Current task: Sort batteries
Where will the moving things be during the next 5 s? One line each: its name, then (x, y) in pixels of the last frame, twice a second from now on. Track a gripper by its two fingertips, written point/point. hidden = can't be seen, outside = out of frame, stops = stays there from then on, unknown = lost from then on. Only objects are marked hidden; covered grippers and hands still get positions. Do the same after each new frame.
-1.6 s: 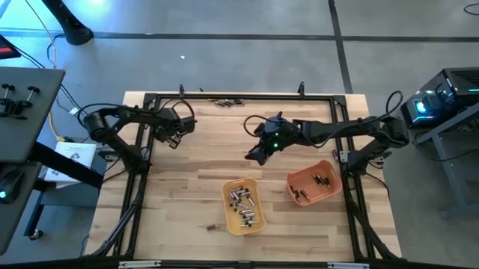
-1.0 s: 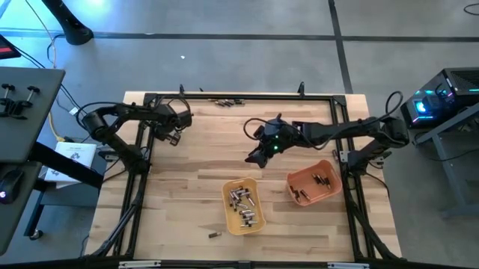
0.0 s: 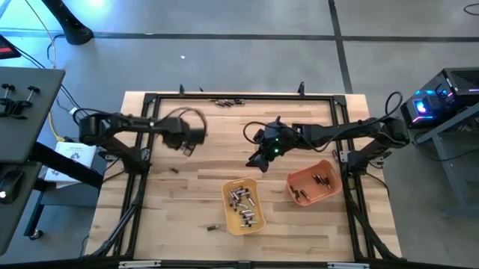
black and copper battery: (213, 227) (212, 222) (211, 216) (209, 209) (208, 202) (206, 193) (204, 184) (202, 176) hidden hidden hidden
silver and black battery: (174, 170) (169, 176) (165, 181) hidden hidden hidden hidden hidden hidden hidden hidden
robot's left gripper: (172, 141)/(172, 141) (167, 156)/(167, 156) (159, 173)/(159, 173) (152, 188)/(152, 188) (164, 177)/(164, 177) (172, 174)/(172, 174) (185, 224)/(185, 224) (189, 218)/(189, 218) (208, 198)/(208, 198) (164, 182)/(164, 182) (155, 180)/(155, 180)
robot's right gripper: (246, 165)/(249, 160) (246, 162)/(249, 157) (246, 162)/(248, 157) (246, 161)/(248, 156) (246, 162)/(248, 157) (246, 162)/(248, 157) (247, 165)/(249, 160) (249, 166)/(252, 161) (249, 166)/(251, 160) (245, 161)/(248, 156) (243, 156)/(246, 151)

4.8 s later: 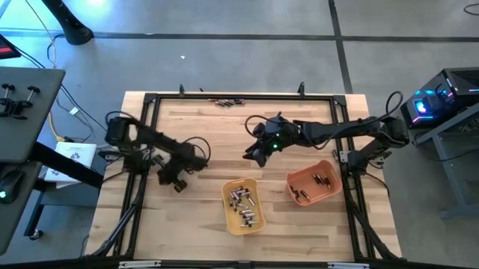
silver and black battery: hidden hidden hidden (196, 171) (209, 187) (219, 199) stops
robot's left gripper: (160, 183)/(160, 183) (150, 174)/(150, 174) (154, 160)/(154, 160) (175, 156)/(175, 156) (187, 156)/(187, 156) (190, 190)/(190, 190) (198, 182)/(198, 182) (203, 170)/(203, 170) (211, 155)/(211, 155) (202, 122)/(202, 122) (206, 126)/(206, 126)
robot's right gripper: (243, 156)/(246, 151) (243, 156)/(246, 151) (243, 158)/(246, 153) (243, 155)/(246, 151) (244, 155)/(246, 150) (241, 165)/(242, 161) (270, 155)/(278, 153) (265, 152)/(273, 152) (268, 154)/(269, 154) (242, 192)/(243, 190) (244, 195)/(246, 190)

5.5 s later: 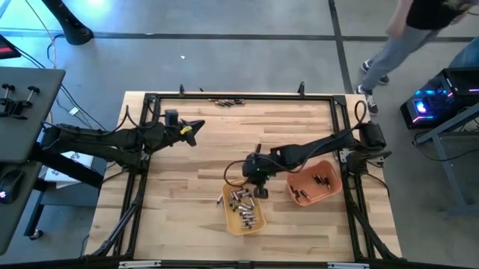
yellow tray of batteries: (243, 206) (247, 193) (251, 181) (254, 170) (253, 170) (253, 170) (253, 169) (253, 168) (250, 161) stops
robot's left gripper: (205, 121)/(205, 121) (203, 118)/(203, 118) (205, 144)/(206, 145) (201, 159)/(201, 159) (200, 164)/(200, 164) (200, 164)/(200, 164) (200, 164)/(200, 164) (200, 162)/(200, 162) (200, 162)/(200, 162) (200, 158)/(200, 158) (201, 154)/(201, 154)
robot's right gripper: (247, 182)/(247, 182) (249, 144)/(249, 144) (235, 137)/(235, 137) (211, 189)/(213, 187) (208, 197)/(212, 196) (224, 199)/(229, 198) (224, 200)/(229, 199) (223, 201)/(228, 201) (222, 204)/(227, 203) (228, 201)/(229, 201) (246, 173)/(248, 172)

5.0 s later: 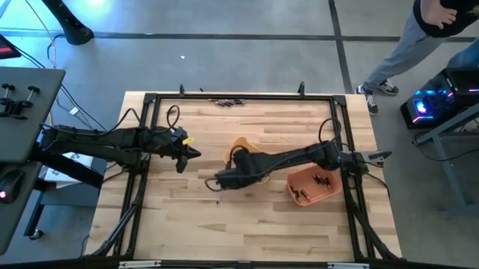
robot's left gripper: (201, 154)/(201, 154) (199, 159)/(199, 159) (191, 174)/(191, 174) (192, 179)/(192, 179) (192, 178)/(192, 178) (193, 178)/(193, 178) (197, 173)/(197, 173) (200, 154)/(200, 154) (197, 135)/(197, 135) (216, 108)/(216, 108) (215, 90)/(215, 90)
robot's right gripper: (246, 173)/(248, 172) (233, 171)/(243, 167) (209, 207)/(218, 208) (216, 199)/(225, 200) (225, 198)/(231, 198) (230, 199)/(231, 199) (235, 184)/(235, 184) (249, 159)/(249, 159) (247, 159)/(247, 159) (251, 164)/(252, 162) (245, 141)/(249, 135)

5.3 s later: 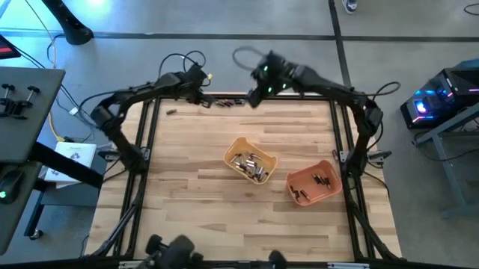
black and copper battery: (171, 111) (171, 111) (171, 111) (171, 111) (179, 113) (191, 115) (204, 120) (217, 125) (230, 131) hidden hidden
robot's left gripper: (199, 99)/(199, 99) (178, 97)/(178, 97) (167, 105)/(169, 106) (165, 110)/(165, 110) (169, 113)/(169, 113) (188, 110)/(188, 110) (192, 103)/(192, 103) (186, 123)/(186, 123) (188, 123)/(188, 123) stops
robot's right gripper: (244, 101)/(250, 96) (249, 90)/(255, 85) (251, 93)/(256, 86) (251, 96)/(255, 89) (249, 100)/(253, 93) (250, 102)/(253, 95) (244, 101)/(249, 96) (226, 104)/(232, 103) (227, 118)/(230, 118) (241, 128)/(250, 127) (249, 139)/(257, 136)

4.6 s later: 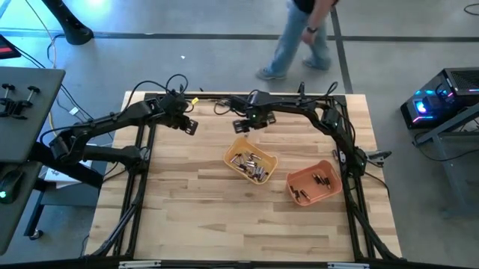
black and copper battery: hidden hidden (268, 147) hidden hidden hidden (265, 111) (267, 123) (266, 130) hidden hidden
robot's left gripper: (191, 123)/(191, 123) (191, 124)/(191, 124) (193, 121)/(193, 121) (194, 119)/(194, 119) (197, 115)/(197, 115) stops
robot's right gripper: (248, 131)/(256, 129) (251, 140)/(259, 138) (269, 140)/(278, 141) (267, 147)/(276, 148) (260, 125)/(269, 125) (258, 107)/(265, 107) (263, 108)/(268, 104) (260, 113)/(264, 109) (267, 130)/(270, 124) (265, 144)/(267, 137) (267, 138)/(267, 137)

